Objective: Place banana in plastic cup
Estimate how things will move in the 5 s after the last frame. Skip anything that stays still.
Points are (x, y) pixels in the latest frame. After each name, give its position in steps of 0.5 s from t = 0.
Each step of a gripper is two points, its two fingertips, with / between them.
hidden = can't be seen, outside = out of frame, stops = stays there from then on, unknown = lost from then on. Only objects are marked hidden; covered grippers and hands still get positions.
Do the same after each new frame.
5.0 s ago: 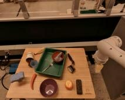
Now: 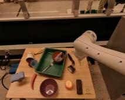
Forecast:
robot's right gripper: (81, 65)/(71, 53) (75, 63)/(65, 52) (72, 61)/(62, 50) (68, 60)/(58, 50) (62, 59)/(52, 49) (57, 57)/(47, 48) (53, 57)/(43, 48) (50, 56)/(40, 48) (47, 56)/(37, 48) (44, 56)/(33, 48) (41, 57)/(31, 49)

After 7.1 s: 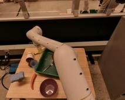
robot's right gripper: (40, 53)/(36, 43) (41, 52)/(37, 42) (41, 51)/(37, 42) (40, 51)/(36, 42) (39, 52)/(35, 43) (40, 54)/(36, 45) (39, 54)/(35, 46) (38, 54)/(35, 47) (38, 55)/(34, 48) (39, 56)/(35, 47) (40, 56)/(36, 48)

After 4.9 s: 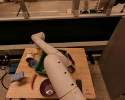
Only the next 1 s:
robot's right gripper: (40, 56)/(36, 48) (40, 55)/(36, 49) (39, 54)/(37, 50)

